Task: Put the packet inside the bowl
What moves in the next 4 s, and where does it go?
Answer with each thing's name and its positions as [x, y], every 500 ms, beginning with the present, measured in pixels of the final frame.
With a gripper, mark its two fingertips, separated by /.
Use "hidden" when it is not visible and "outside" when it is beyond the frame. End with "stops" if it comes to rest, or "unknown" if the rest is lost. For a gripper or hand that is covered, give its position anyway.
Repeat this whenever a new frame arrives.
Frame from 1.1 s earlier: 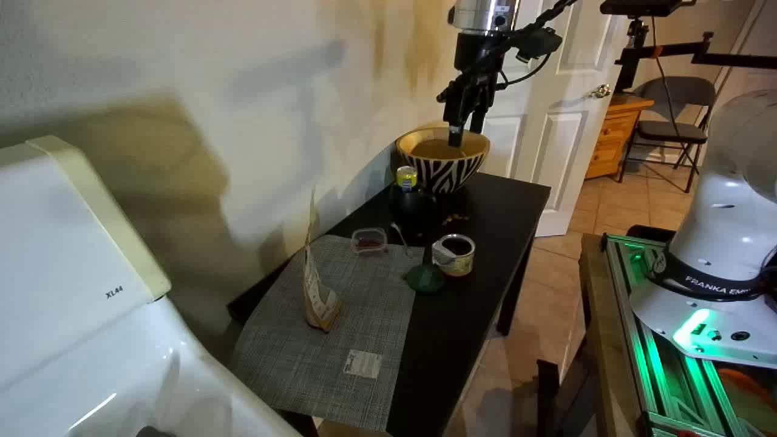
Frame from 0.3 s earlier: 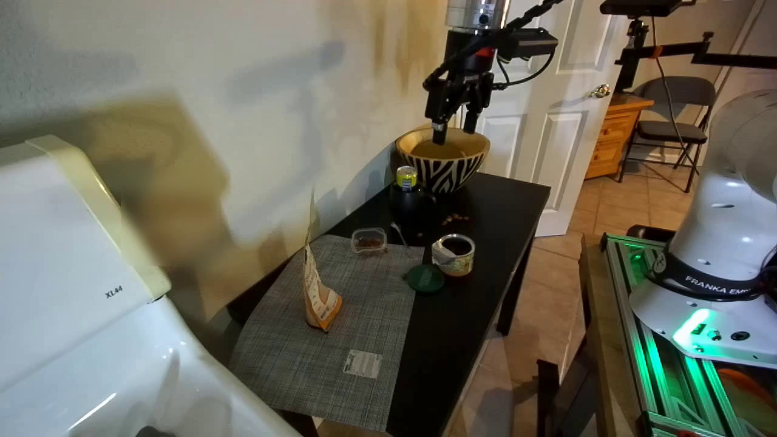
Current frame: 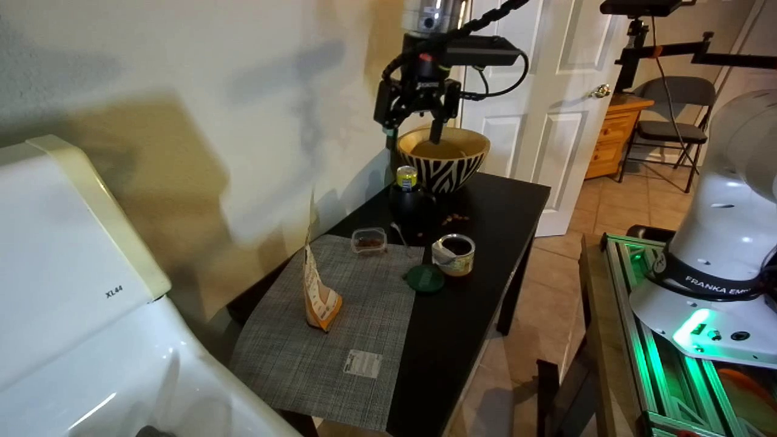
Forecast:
white and orange packet: [318, 279] [318, 279] [318, 279] [317, 280] [323, 269] [347, 203] [405, 130] [468, 87] [505, 74]
gripper: [433, 142]/[394, 149] [369, 188]/[321, 190] [332, 235]/[291, 240] [314, 246]/[301, 248] [311, 242]/[310, 242] [337, 166]/[336, 166] [403, 92]/[402, 91] [479, 48]/[478, 47] [499, 53]/[499, 53]

